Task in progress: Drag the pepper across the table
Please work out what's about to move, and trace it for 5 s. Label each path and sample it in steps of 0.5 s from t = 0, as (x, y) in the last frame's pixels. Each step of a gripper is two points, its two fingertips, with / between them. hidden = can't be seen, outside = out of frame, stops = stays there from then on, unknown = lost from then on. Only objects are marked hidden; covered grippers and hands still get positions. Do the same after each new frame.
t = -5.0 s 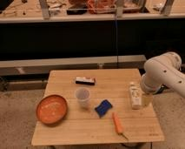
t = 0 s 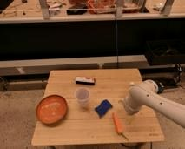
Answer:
robot's right gripper: (126, 125)/(118, 105) (124, 125)/(117, 105) (123, 125)/(117, 105) (122, 125)/(117, 105) (121, 126)/(117, 106) (119, 127)/(116, 107) (117, 127)/(115, 108) (116, 127)/(114, 108) stops

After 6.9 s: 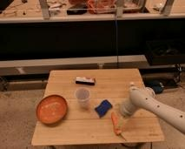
robot's right gripper: (116, 127)/(114, 108) (116, 127)/(114, 108) (116, 127)/(114, 108) (115, 124)/(114, 111) (116, 127)/(115, 108) (115, 126)/(115, 107) (113, 121)/(115, 102) (110, 122)/(117, 106) (110, 124)/(119, 108) (111, 126)/(122, 113) (113, 130)/(124, 116)

